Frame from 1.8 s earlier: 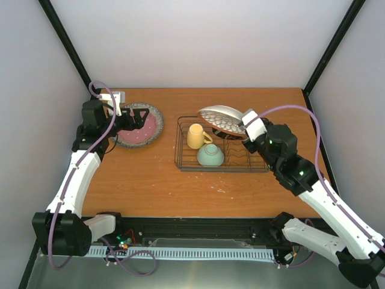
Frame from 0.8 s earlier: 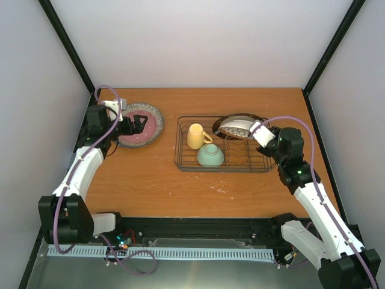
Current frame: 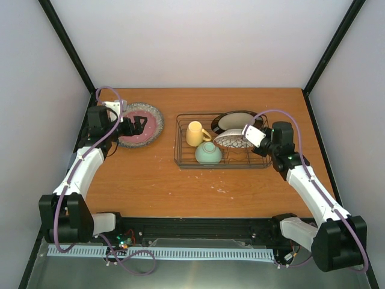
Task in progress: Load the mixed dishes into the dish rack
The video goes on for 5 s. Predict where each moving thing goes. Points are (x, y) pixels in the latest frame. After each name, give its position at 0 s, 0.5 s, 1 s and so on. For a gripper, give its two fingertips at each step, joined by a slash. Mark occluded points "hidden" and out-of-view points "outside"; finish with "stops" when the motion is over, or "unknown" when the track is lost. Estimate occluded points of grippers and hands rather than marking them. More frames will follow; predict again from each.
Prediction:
white floral-patterned plate: (235, 140) (234, 131) (234, 128) (233, 131) (234, 134) (235, 135) (235, 134) (236, 135) (238, 139) stops
robot's left gripper: (128, 119)/(146, 119) (128, 120)/(146, 119) (128, 119)/(146, 118) (128, 119)/(146, 119) (128, 120)/(146, 119) (128, 121)/(147, 120) (130, 123)/(147, 121) (120, 125)/(135, 120) (117, 135)/(129, 126) (116, 137)/(128, 128) (115, 136)/(126, 128)
robot's right gripper: (253, 133)/(254, 132) (254, 128)/(255, 127) (253, 121)/(254, 120) (250, 127)/(251, 125) (248, 129)/(251, 123) (249, 130)/(256, 119) (247, 130)/(261, 111) (249, 126)/(266, 107) (254, 114)/(275, 95) (255, 109)/(280, 92) (256, 112)/(276, 98)

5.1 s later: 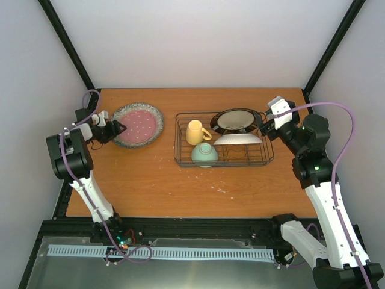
white floral-patterned plate: (238, 140) (238, 140) (238, 140) (238, 140) (238, 140) (238, 140) (238, 140) (238, 140) (239, 138) (241, 135) (243, 133)
pink polka-dot plate: (137, 127) (139, 126) (141, 120) (151, 100) (186, 127) (216, 134) (235, 149) (237, 150) (238, 142) (240, 141) (236, 140)
robot's left gripper: (116, 135)/(126, 128) (123, 130)/(124, 130) (124, 133)/(124, 133) (124, 97)/(125, 97) (166, 120)/(167, 121) (193, 118)/(194, 119) (215, 138)/(215, 139) (223, 141)/(223, 142) (225, 135)/(226, 136) (226, 136)/(227, 137) (227, 133)/(228, 135)
robot's right gripper: (256, 112)/(276, 99) (256, 112)/(275, 99) (260, 104)/(266, 101) (251, 109)/(262, 105) (272, 110)/(282, 108) (276, 114)/(285, 113) (278, 117)/(287, 117) (282, 119)/(290, 118) (282, 120)/(290, 119) (280, 121)/(289, 120) (278, 122)/(287, 121)

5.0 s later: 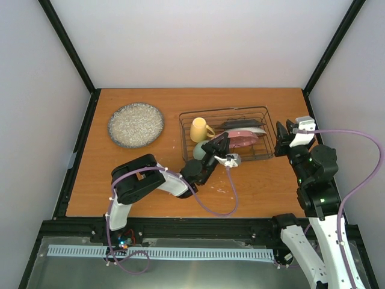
pink polka-dot plate: (236, 140) (236, 138) (241, 137) (245, 143) stops
robot's left gripper: (227, 133)/(228, 135) (228, 133)/(229, 134) (234, 132)/(235, 133) (241, 139)/(242, 141) (234, 131)/(244, 144) (215, 119)/(232, 131) (97, 72)/(107, 70) (107, 124)/(116, 117) (102, 137)/(111, 128) (107, 145)/(116, 135) (112, 138)/(118, 131)
robot's right gripper: (278, 122)/(287, 121) (278, 123)/(285, 122) (279, 123)/(285, 122) (280, 124)/(287, 122) (279, 125)/(288, 124) (279, 125)/(288, 124) (275, 125)/(288, 122) (270, 122)/(288, 118) (268, 123)/(285, 119) stops

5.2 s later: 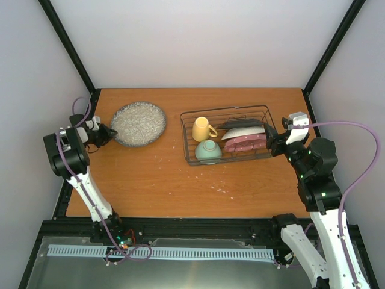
large speckled grey plate: (138, 124) (142, 126) (144, 124) (146, 114) (144, 99) (146, 95) (153, 101) (156, 102) (163, 103) (171, 103) (188, 105)
robot's left gripper: (116, 135)/(117, 133) (120, 137)/(120, 136) (120, 131)/(120, 131) (120, 122)/(121, 121) (113, 103)/(113, 103) (112, 100)/(112, 100) (121, 106)/(121, 106) (125, 109)/(125, 109) (126, 110)/(126, 109) (130, 110)/(131, 110) (125, 111)/(128, 109)
robot's right gripper: (265, 123)/(282, 119) (264, 122)/(280, 118) (261, 122)/(276, 117) (249, 124)/(264, 117) (219, 127)/(232, 119) (206, 120)/(208, 120) (185, 121)/(190, 119) (177, 117)/(177, 117) (179, 117)/(180, 116) (186, 116)/(188, 115) (209, 114)/(211, 113)

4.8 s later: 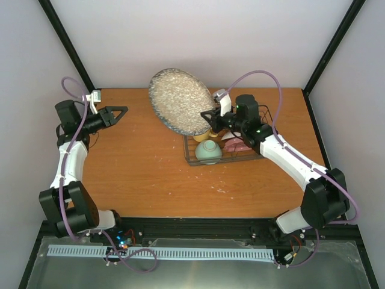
large speckled grey plate: (183, 102) (195, 110) (215, 124) (226, 126) (233, 127) (248, 149) (248, 153) (243, 152) (241, 152) (243, 152) (247, 151)
robot's left gripper: (125, 110)/(128, 109) (124, 112)/(128, 110) (124, 117)/(127, 114) (125, 120)/(128, 117) (125, 121)/(129, 119) (126, 122)/(129, 120) (126, 124)/(129, 122) (125, 124)/(128, 122) (123, 125)/(127, 122) stops
robot's right gripper: (201, 113)/(203, 112) (217, 117)/(219, 115) (244, 131)/(246, 128) (254, 132)/(256, 129) (267, 133)/(270, 130) (282, 155)/(284, 151) (277, 157)/(278, 153) (268, 151)/(269, 148) (263, 149)/(264, 146) (263, 148)/(264, 145) (265, 146)/(267, 140)

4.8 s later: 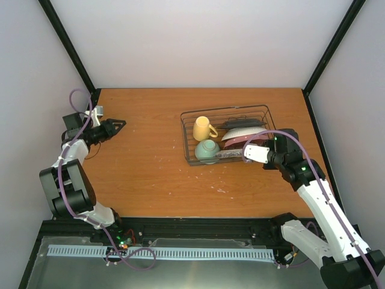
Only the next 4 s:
robot's left gripper: (121, 125)/(125, 122) (122, 127)/(126, 123) (122, 127)/(126, 123) (122, 127)/(126, 124) (122, 126)/(126, 122) (153, 109)/(159, 110) (165, 133)/(174, 133) (180, 135)/(186, 135) (188, 137)/(193, 138)
robot's right gripper: (264, 147)/(264, 144) (270, 140)/(276, 129) (273, 145)/(282, 131) (277, 149)/(287, 135) (281, 148)/(295, 135) (275, 117)/(300, 108) (266, 113)/(289, 111) (266, 115)/(289, 113) (260, 120)/(282, 116)

